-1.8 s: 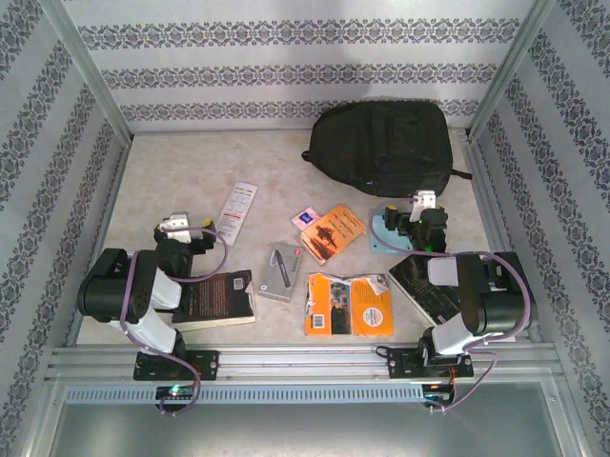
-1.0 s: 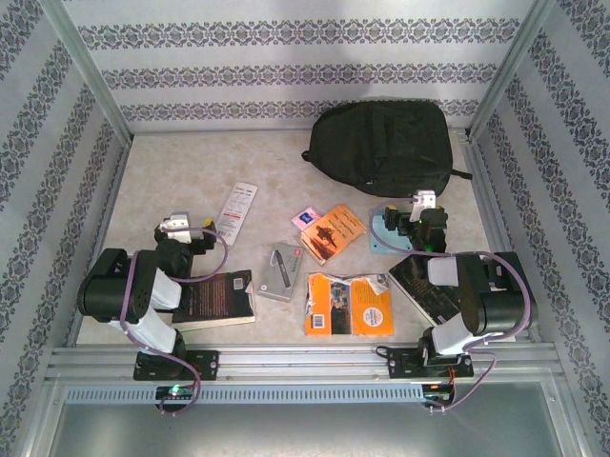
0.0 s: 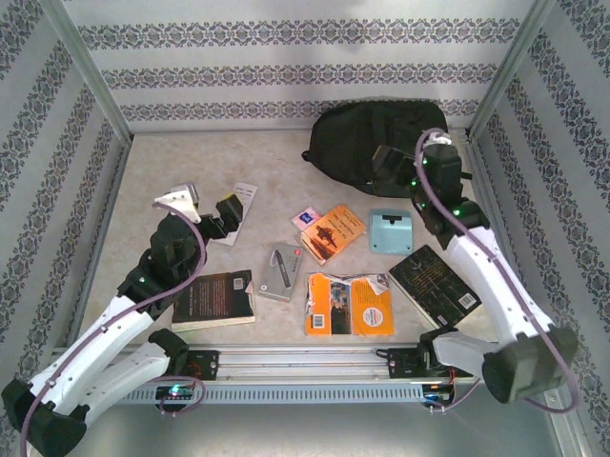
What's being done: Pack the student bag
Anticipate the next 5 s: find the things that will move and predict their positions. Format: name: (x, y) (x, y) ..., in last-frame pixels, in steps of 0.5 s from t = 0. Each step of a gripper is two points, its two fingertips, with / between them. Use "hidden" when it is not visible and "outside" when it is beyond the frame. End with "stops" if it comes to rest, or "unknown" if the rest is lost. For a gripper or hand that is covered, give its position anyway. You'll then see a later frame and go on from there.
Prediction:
black backpack: (383, 148) (383, 148) (384, 147) (382, 144) (365, 171) (350, 185) (338, 195) stops
robot's left gripper: (199, 201)/(234, 194) (245, 224)/(276, 214) (251, 231)/(281, 221) (257, 230)/(286, 219) (259, 220)/(287, 207) (272, 245)/(290, 229) (294, 232)/(307, 224) (301, 233)/(316, 228) (266, 239)/(280, 233) (267, 244)/(281, 236) (274, 245)/(281, 240)
robot's right gripper: (381, 152)/(414, 164) (373, 174)/(386, 198) (377, 179)/(379, 188) (376, 167)/(376, 167) (358, 174)/(358, 174) (339, 239)/(339, 239) stops

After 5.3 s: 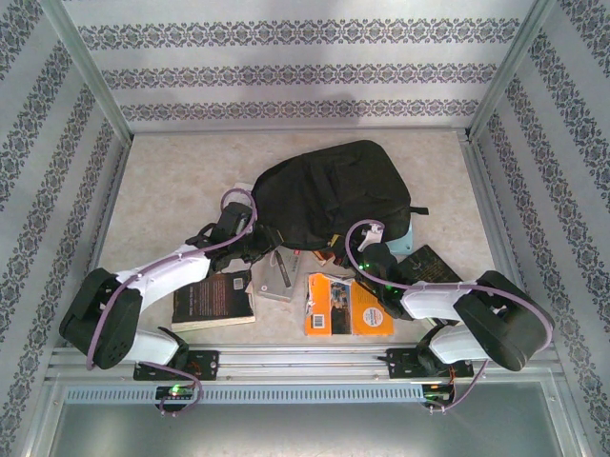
robot's left gripper: (275, 245)/(281, 241) (277, 245)/(283, 240) (280, 243)/(281, 243) (269, 244)/(280, 236) (277, 243)/(281, 240) (279, 240)/(280, 240) (271, 236)/(274, 234) (306, 228)/(319, 223) (314, 225)/(325, 222) (319, 211)/(331, 209) (322, 221)/(331, 220)
robot's right gripper: (336, 238)/(336, 238) (335, 238)/(335, 238) (337, 237)/(337, 237) (341, 235)/(341, 235) (340, 237)/(340, 237) (342, 235)/(342, 235) (348, 232)/(348, 232) (340, 231)/(340, 231) stops

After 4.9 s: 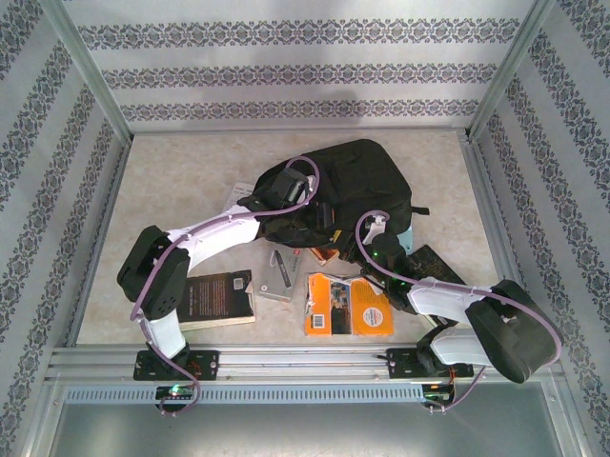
black backpack: (336, 195) (336, 195) (336, 195) (337, 194) (341, 191) (347, 186) (350, 180) (353, 174) (356, 173) (358, 176) (360, 178)
robot's left gripper: (321, 221)/(331, 219) (322, 223)/(330, 221) (328, 226)/(334, 225) (330, 228)/(331, 228) (316, 232)/(316, 232) (299, 225)/(299, 225) (305, 211)/(305, 211) (327, 199)/(327, 199) (341, 208)/(342, 208) (336, 217)/(336, 217) (324, 216)/(324, 216)
robot's right gripper: (337, 234)/(337, 234) (336, 232)/(337, 232) (337, 233)/(337, 233) (338, 234)/(338, 234) (348, 227)/(348, 227) (359, 218)/(359, 218) (361, 201)/(373, 212) (371, 203)/(383, 221) (355, 208)/(359, 228) (359, 214)/(359, 214) (365, 217)/(365, 217)

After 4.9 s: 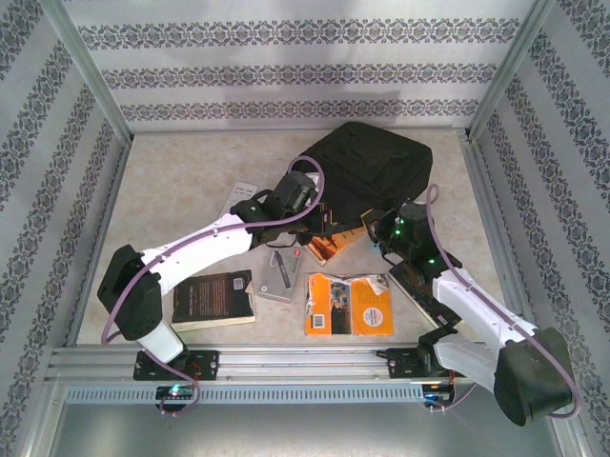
black backpack: (360, 178) (357, 178) (352, 177) (342, 174) (331, 171) (321, 172) (323, 175) (324, 176) (327, 178) (325, 177) (312, 173)
robot's left gripper: (327, 216)/(327, 216) (309, 208)/(310, 208) (305, 206)/(305, 206) (298, 202)/(298, 202) (293, 208)/(294, 208) (312, 208)/(313, 208) (324, 211)/(325, 211) (322, 209)/(322, 209) (305, 209)/(306, 209) (290, 210)/(290, 210) (294, 206)/(294, 206)
robot's right gripper: (365, 216)/(365, 216) (360, 212)/(360, 212) (358, 215)/(358, 215) (362, 217)/(362, 217) (353, 196)/(353, 196) (361, 182)/(380, 194) (350, 211)/(361, 229) (336, 209)/(341, 217) (343, 216)/(344, 217) (352, 211)/(352, 212) (352, 183)/(364, 194)

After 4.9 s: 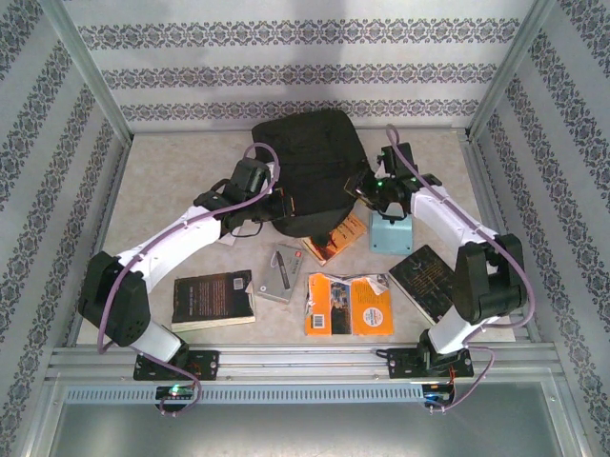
black backpack: (312, 172) (315, 174) (319, 177) (318, 176) (319, 175) (321, 174) (324, 173) (328, 172) (321, 175) (296, 184) (271, 192)
robot's left gripper: (291, 206)/(291, 206) (320, 202)/(320, 202) (336, 209)/(337, 209) (333, 213)/(333, 213) (311, 214)/(312, 214) (293, 205)/(294, 205) (286, 191)/(287, 191) (280, 180)/(281, 180) (274, 164)/(275, 164) (245, 158)/(246, 158) (212, 189)/(232, 182)
robot's right gripper: (349, 189)/(357, 196) (362, 193)/(372, 205) (349, 210)/(358, 229) (348, 217)/(348, 218) (352, 219)/(352, 220) (355, 218)/(355, 218) (360, 211)/(360, 212) (368, 210)/(369, 210) (365, 196)/(365, 197) (337, 170)/(338, 170) (321, 220)/(324, 221)

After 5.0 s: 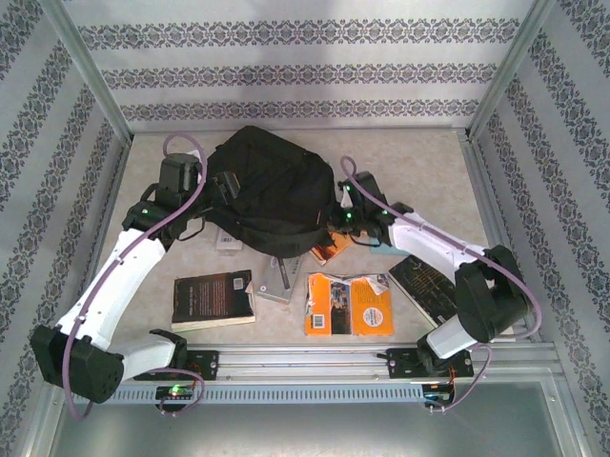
robot's left gripper: (212, 189)/(232, 182) (261, 196)/(283, 198) (270, 198)/(292, 203) (266, 201)/(289, 206) (269, 192)/(299, 200) (288, 193)/(319, 209) (288, 191)/(318, 208) (298, 198)/(329, 216) (303, 210)/(318, 220) (291, 193)/(292, 193) (279, 177)/(280, 177)
robot's right gripper: (321, 219)/(324, 220) (342, 208)/(357, 218) (337, 182)/(349, 188) (334, 186)/(334, 186) (324, 175)/(324, 175) (323, 163)/(323, 163) (323, 164)/(323, 164) (323, 166)/(323, 166) (323, 165)/(323, 165) (326, 156)/(333, 168) (359, 193)/(377, 201)

